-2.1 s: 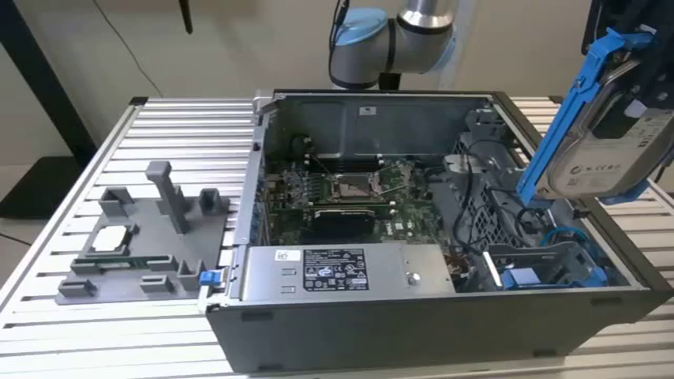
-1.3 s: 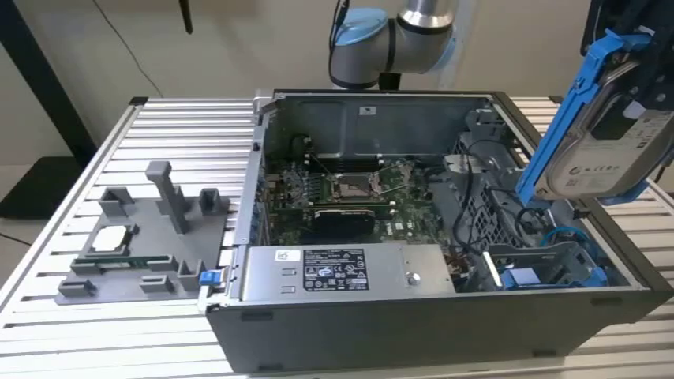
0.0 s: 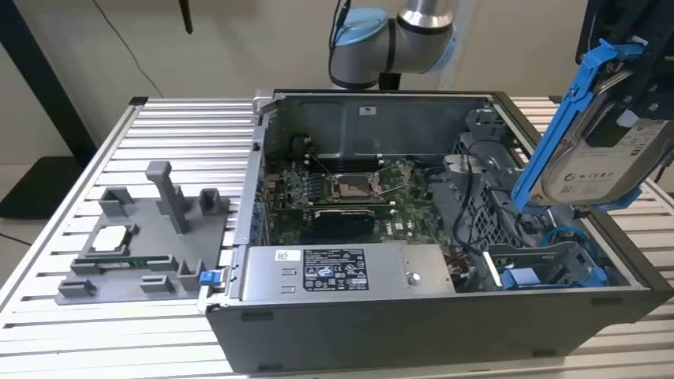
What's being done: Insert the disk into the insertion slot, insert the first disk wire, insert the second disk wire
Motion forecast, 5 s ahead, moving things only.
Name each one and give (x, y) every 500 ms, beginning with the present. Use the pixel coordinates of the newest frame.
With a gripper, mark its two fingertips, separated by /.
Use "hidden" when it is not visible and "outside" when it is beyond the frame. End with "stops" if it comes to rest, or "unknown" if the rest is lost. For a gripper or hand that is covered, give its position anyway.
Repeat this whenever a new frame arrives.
hard drive in blue caddy: (613, 133) (613, 133) (611, 135) (609, 140) (606, 145) (603, 151) (601, 154) (600, 155) (600, 156) (598, 158) (596, 162)
gripper: (587, 134)/(587, 134) (587, 134)/(587, 134) (587, 135)/(587, 135) (584, 141)/(584, 141) (579, 145)/(579, 145) (577, 150)/(577, 150) (576, 154)/(576, 154) (575, 155)/(575, 155) (575, 156)/(575, 156) stops

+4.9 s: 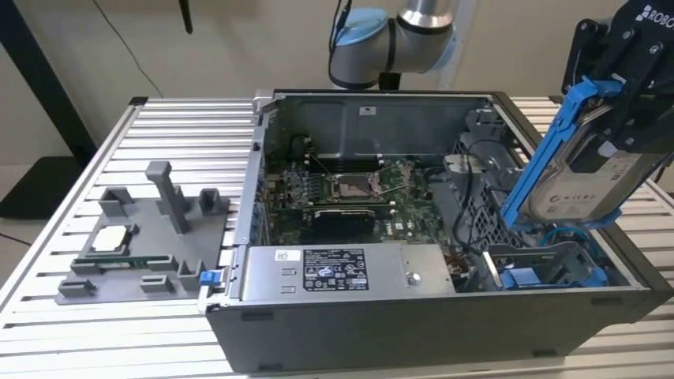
hard drive in blue caddy: (596, 161) (593, 164) (591, 168) (587, 173) (584, 178) (584, 182) (584, 187) (582, 193) (580, 199) (577, 204) (575, 208)
gripper: (572, 159)/(572, 159) (569, 163)/(569, 163) (566, 166)/(566, 166) (562, 170)/(562, 170) (560, 175)/(560, 175) (561, 179)/(561, 179) (560, 185)/(560, 185) (561, 190)/(561, 190) (559, 197)/(559, 197) (558, 203)/(558, 203) (555, 207)/(555, 207)

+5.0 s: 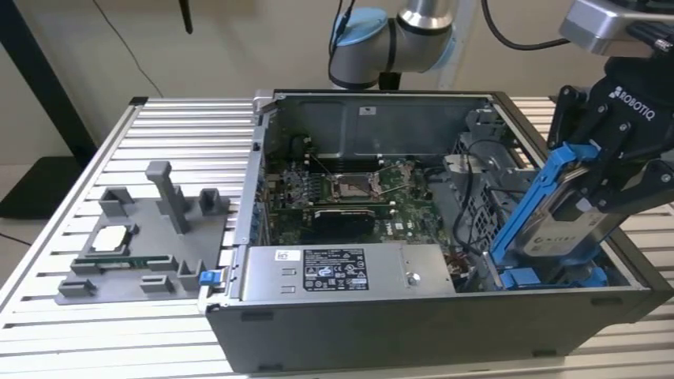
hard drive in blue caddy: (575, 208) (572, 213) (568, 219) (564, 224) (561, 229) (554, 240) (546, 252) (538, 265) (535, 270) stops
gripper: (555, 207)/(555, 207) (552, 211)/(552, 211) (549, 216)/(549, 216) (544, 222)/(544, 222) (540, 226)/(540, 226) (537, 229)/(537, 229) (524, 192)/(568, 255) (524, 192)/(568, 255) (524, 189)/(567, 252) (520, 179)/(558, 243) (518, 172)/(553, 236)

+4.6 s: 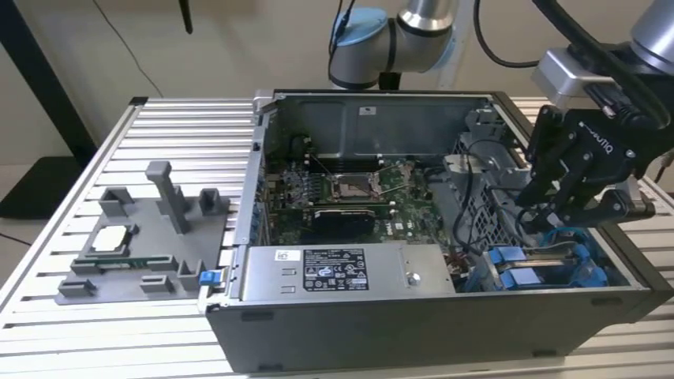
gripper: (519, 177)/(557, 241) (518, 170)/(553, 235) (520, 165)/(554, 229) (524, 161)/(558, 226) (531, 157)/(566, 222) (532, 157)/(567, 222) (532, 158)/(568, 223) (530, 159)/(565, 225) (529, 160)/(564, 226) (529, 161)/(564, 227) (539, 198)/(539, 198)

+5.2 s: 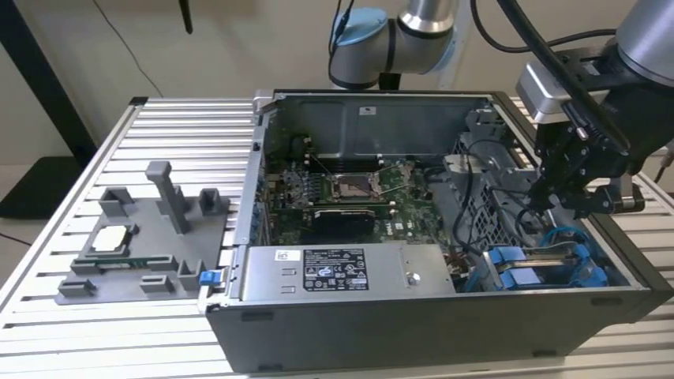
black disk cable: (511, 198) (511, 198) (511, 199) (512, 200) (513, 201) (515, 201) (517, 202) (519, 202) (521, 203) stops
gripper: (539, 198)/(539, 198) (539, 198)/(539, 198) (539, 199)/(539, 199) (543, 207)/(543, 207) (545, 210)/(545, 210) (545, 210)/(545, 210) (545, 210)/(545, 210) (548, 212)/(548, 212) (553, 216)/(553, 216) (560, 220)/(560, 220) (563, 222)/(563, 222)

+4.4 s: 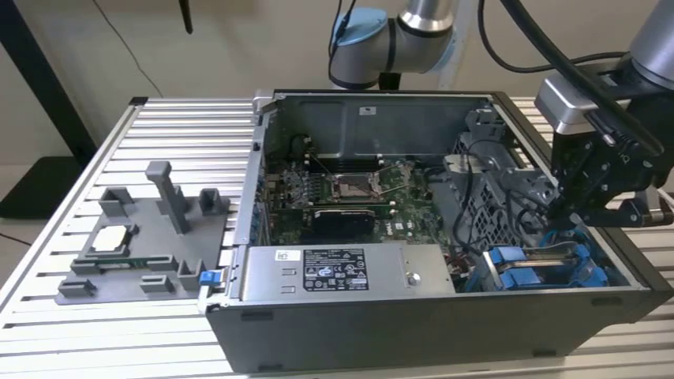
black disk cable: (522, 203) (525, 204) (527, 205) (529, 205) (529, 205) (529, 206) (530, 207) (531, 208) stops
gripper: (559, 219)/(559, 219) (563, 221)/(563, 221) (564, 223)/(564, 223) (564, 224)/(564, 224) (564, 224)/(564, 224) (562, 226)/(562, 226) (561, 229)/(561, 229) (561, 231)/(561, 231) (560, 234)/(560, 234) stops

